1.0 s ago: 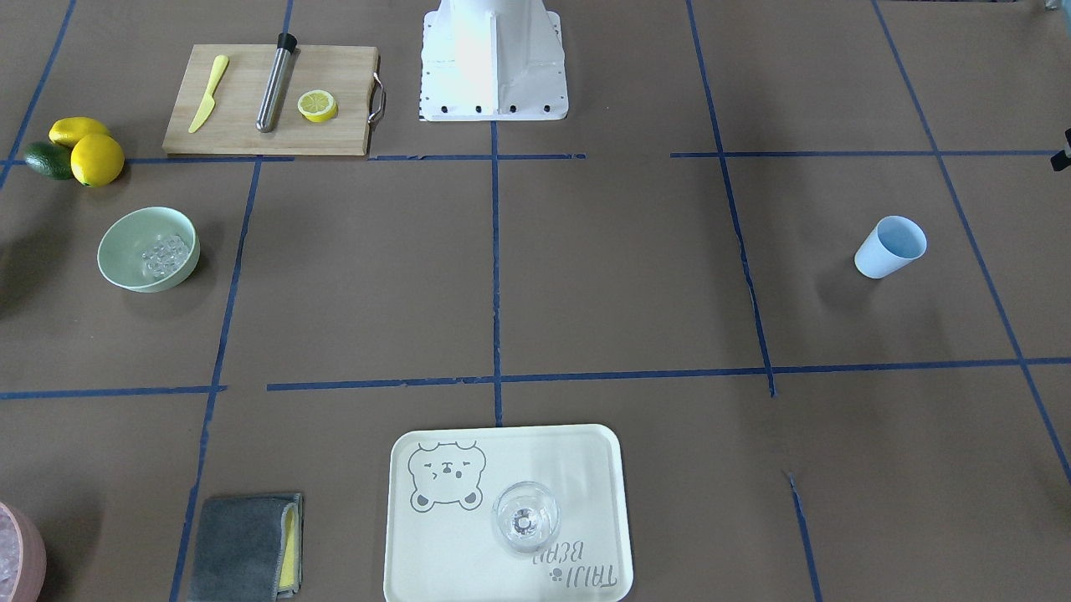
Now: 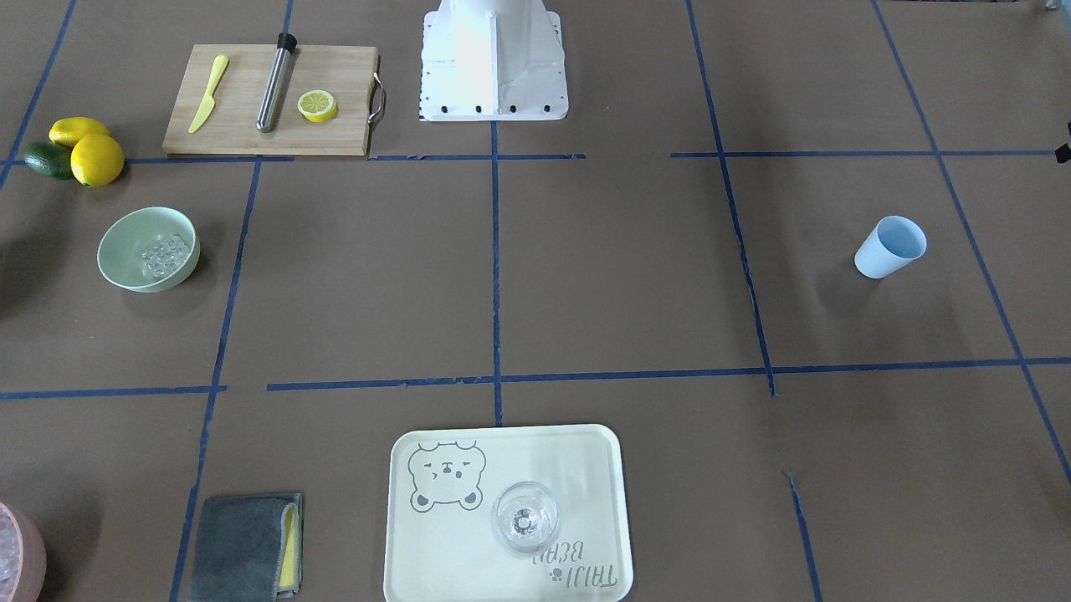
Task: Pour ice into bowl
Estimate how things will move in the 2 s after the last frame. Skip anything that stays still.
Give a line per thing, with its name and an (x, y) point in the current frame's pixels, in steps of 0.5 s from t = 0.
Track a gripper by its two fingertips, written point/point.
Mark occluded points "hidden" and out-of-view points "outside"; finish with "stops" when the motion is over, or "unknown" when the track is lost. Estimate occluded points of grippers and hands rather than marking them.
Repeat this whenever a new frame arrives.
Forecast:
robot's left gripper: outside/(1061, 157) outside/(1067, 159) outside outside outside

